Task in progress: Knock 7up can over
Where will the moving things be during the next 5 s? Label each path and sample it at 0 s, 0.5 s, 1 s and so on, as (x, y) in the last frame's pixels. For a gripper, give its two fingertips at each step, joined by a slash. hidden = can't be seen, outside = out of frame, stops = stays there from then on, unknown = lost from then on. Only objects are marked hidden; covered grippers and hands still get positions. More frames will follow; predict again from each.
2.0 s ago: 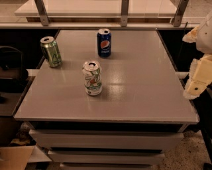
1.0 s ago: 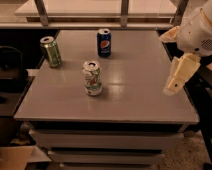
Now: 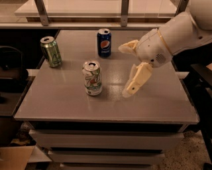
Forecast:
white and green 7up can: (92, 78) (92, 78) (92, 78) (92, 78) (92, 78) (92, 78) (92, 78) (93, 77) (98, 75) (106, 70) (116, 60)
robot gripper with cream fingers: (119, 49)/(125, 95) (110, 54)/(114, 96) (102, 55)/(106, 95) (97, 57)/(100, 95) (91, 58)/(93, 96) (87, 59)/(88, 95) (84, 61)/(84, 91) (82, 67)/(82, 85) (88, 66)/(88, 81) (97, 61)/(97, 76) (108, 53)/(108, 69)

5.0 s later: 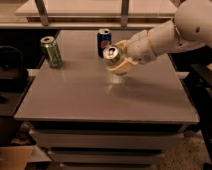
white and green 7up can: (116, 60) (111, 59) (102, 67) (95, 77) (92, 83) (92, 86) (92, 88) (92, 89) (93, 90) (94, 90) (95, 91)
robot gripper with cream fingers: (108, 53)/(108, 69) (103, 55)/(108, 74) (94, 61)/(103, 81) (87, 69)/(100, 90) (83, 76)/(97, 96) (82, 80)/(95, 99) (82, 82)/(96, 101) (81, 81)/(99, 103) (76, 76)/(107, 104) (74, 69)/(115, 102) (80, 60)/(122, 92)

